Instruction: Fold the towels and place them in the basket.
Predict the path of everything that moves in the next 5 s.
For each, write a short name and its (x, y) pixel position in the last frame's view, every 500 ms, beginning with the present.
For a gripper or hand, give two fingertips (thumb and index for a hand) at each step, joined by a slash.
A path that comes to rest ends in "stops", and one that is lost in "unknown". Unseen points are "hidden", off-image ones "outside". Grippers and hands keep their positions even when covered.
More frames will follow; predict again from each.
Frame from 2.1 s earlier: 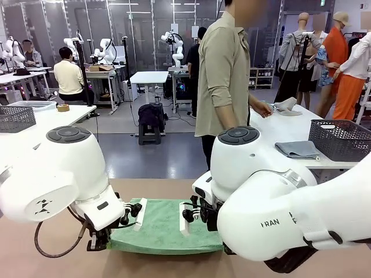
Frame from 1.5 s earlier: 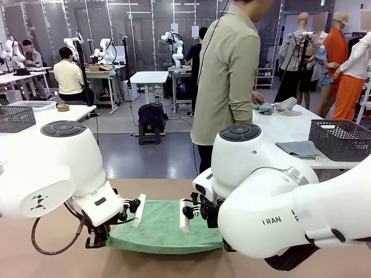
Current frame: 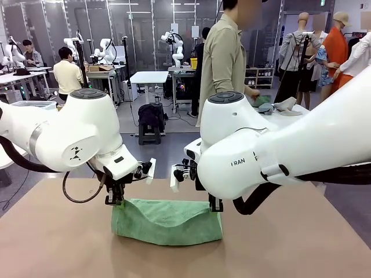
green towel: (167, 222) (166, 221) (166, 221) (166, 221) (167, 220) (168, 217) (169, 214) (168, 214) (168, 215) stops
green towel: (259, 101) (263, 76) (263, 89) (265, 94) (267, 99) (271, 102) hidden hidden hidden hidden hidden
hand on the left: (253, 119)/(257, 123) (263, 105)/(265, 109) (267, 78)/(271, 81) (269, 80)/(272, 83) (272, 82)/(274, 86) (282, 86)/(285, 90) (281, 101)/(284, 105) (276, 116)/(280, 121) (286, 118)/(291, 123) (289, 119)/(293, 123) (274, 118)/(278, 122)
hand on the right: (257, 94)/(259, 97) (259, 66)/(262, 69) (265, 74)/(269, 75) (265, 76)/(269, 79) (265, 79)/(269, 82) (268, 81)/(272, 85) (270, 84)/(274, 88) (267, 109)/(271, 113) (271, 112)/(276, 116) (272, 112)/(277, 116) (267, 110)/(272, 115)
robot's left gripper: (120, 206)/(121, 204) (117, 205)/(117, 203) (118, 206)/(118, 204) (118, 206)/(118, 204) (119, 205)/(120, 203) (129, 193)/(129, 191) (133, 187)/(133, 185) (129, 193)/(129, 191) (127, 197)/(127, 195) (129, 198)/(130, 191) (127, 199)/(127, 183)
robot's right gripper: (213, 212)/(213, 214) (219, 209)/(219, 211) (219, 210)/(219, 211) (219, 210)/(219, 211) (218, 209)/(219, 210) (214, 196)/(214, 198) (211, 190)/(211, 191) (212, 196)/(212, 198) (214, 196)/(215, 198) (213, 195)/(213, 199) (213, 185)/(214, 201)

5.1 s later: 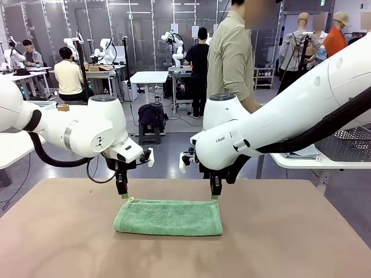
green towel: hidden (277, 120) (278, 119) (279, 126) (279, 126) (280, 126) (281, 126) (284, 129) (292, 140) (296, 147) hidden
hand on the left: (271, 118)/(275, 122) (276, 99)/(279, 103) (272, 104)/(276, 107) (256, 127)/(261, 131) (275, 120)/(279, 123) (284, 127)/(289, 130) (281, 126)/(286, 130) (282, 128)/(288, 132) (300, 142)/(306, 147) (299, 149)/(304, 156) (248, 147)/(249, 155)
hand on the right: (265, 110)/(270, 114) outside outside outside (278, 116)/(282, 121) (278, 116)/(282, 121) outside outside outside outside outside
robot's left gripper: (124, 197)/(125, 181) (106, 187)/(109, 170) (85, 180)/(94, 165) (82, 178)/(92, 163) (82, 178)/(93, 163) (83, 177)/(93, 163) (83, 166)/(93, 155) (82, 158)/(91, 148) (72, 158)/(83, 148) stops
robot's right gripper: (214, 184)/(215, 199) (225, 173)/(224, 189) (246, 168)/(235, 180) (243, 181)/(227, 190) (242, 178)/(227, 186) (248, 177)/(229, 183) (248, 176)/(222, 172) (234, 187)/(209, 177) (233, 187)/(208, 177) (233, 189)/(208, 178) (231, 208)/(206, 198)

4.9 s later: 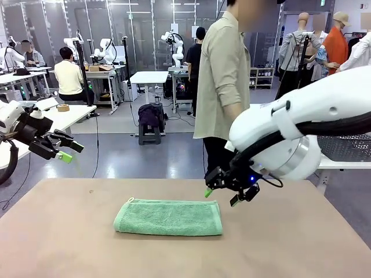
green towel: (169, 218) (169, 218) (169, 218) (169, 218) (169, 218) (169, 218) (169, 218) (169, 218) (170, 218) (171, 217) (179, 215)
blue-gray towel: (266, 108) (266, 108) (266, 108) (266, 108) (266, 108) (266, 108) (267, 106) (269, 96) (250, 108) (211, 130) (201, 139)
hand on the left: (250, 147)/(250, 155) (242, 148)/(241, 156) (253, 145)/(253, 153) (252, 150)/(251, 158) (250, 150)/(249, 159) (247, 143)/(244, 151) (241, 134)/(236, 140) (229, 137)/(224, 143) (226, 126)/(223, 133) (208, 116)/(207, 126) (205, 118)/(205, 126)
hand on the right: outside outside outside outside outside (256, 101)/(259, 102) (264, 98)/(269, 100) (270, 78)/(273, 81) (250, 84)/(254, 89) (216, 104)/(218, 110) (209, 115)/(211, 120)
robot's right gripper: (231, 204)/(207, 194) (230, 216)/(206, 206) (227, 219)/(202, 210) (224, 216)/(200, 209) (222, 218)/(202, 212) (225, 218)/(206, 212) (222, 219)/(208, 215) (221, 219)/(211, 216) (216, 218)/(216, 218) (217, 216)/(216, 216) (225, 205)/(224, 205)

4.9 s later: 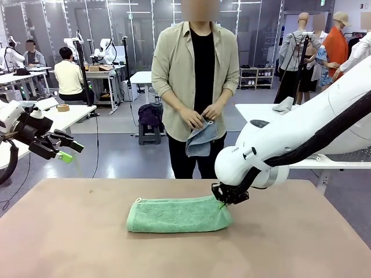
green towel: (180, 215) (177, 218) (168, 219) (162, 220) (162, 220) (162, 220) (162, 218) (159, 218) (157, 219) (156, 221) (156, 222)
blue-gray towel: (202, 138) (198, 145) hidden hidden (188, 163) (179, 163) (177, 163) (181, 165) (185, 166) stops
hand on the left: (202, 118)/(202, 126) (214, 119)/(214, 127) (197, 128)/(195, 135) (183, 136)/(181, 142) (167, 137)/(165, 144) (154, 139)/(152, 145) (155, 139)/(152, 146) (161, 140)/(159, 147) (166, 140)/(164, 147) stops
hand on the right: (203, 114)/(207, 118) (230, 119)/(228, 125) (232, 128)/(232, 135) (230, 136)/(230, 142) (215, 138)/(216, 145) (201, 139)/(202, 146) (201, 140)/(202, 147) (206, 142)/(208, 148) (210, 143)/(211, 149) stops
robot's right gripper: (224, 207)/(222, 207) (218, 199)/(216, 199) (192, 198)/(190, 198) (178, 198)/(176, 198) (175, 196)/(173, 196) (175, 196)/(173, 197) (171, 196)/(169, 196) (156, 196)/(154, 196) (146, 201)/(145, 200) (146, 202)/(140, 199) (150, 199)/(135, 192)

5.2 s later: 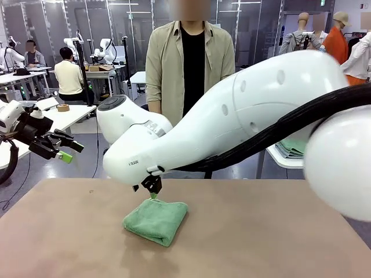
robot's right gripper: (153, 195)/(136, 188) (191, 188)/(170, 183) (216, 196)/(194, 192) (216, 207)/(192, 202) (200, 225)/(179, 215) (190, 230)/(170, 219) (185, 228)/(166, 217) (183, 228)/(165, 219) (174, 226)/(169, 223) stops

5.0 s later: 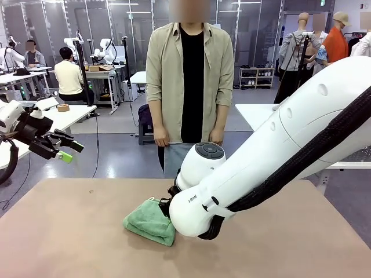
green towel: (155, 221) (155, 221) (161, 215) (180, 203) (202, 190) (231, 186) (257, 186) (275, 188) (279, 190) stops
robot's right gripper: (172, 224)/(171, 224) (172, 224)/(170, 224) (178, 216)/(176, 215) (197, 199)/(195, 198) (217, 187)/(215, 187) (247, 182)/(246, 182) (273, 183)/(271, 183) (293, 185)/(292, 185) (304, 185)/(294, 184) (310, 184)/(291, 182) (317, 174)/(296, 172)

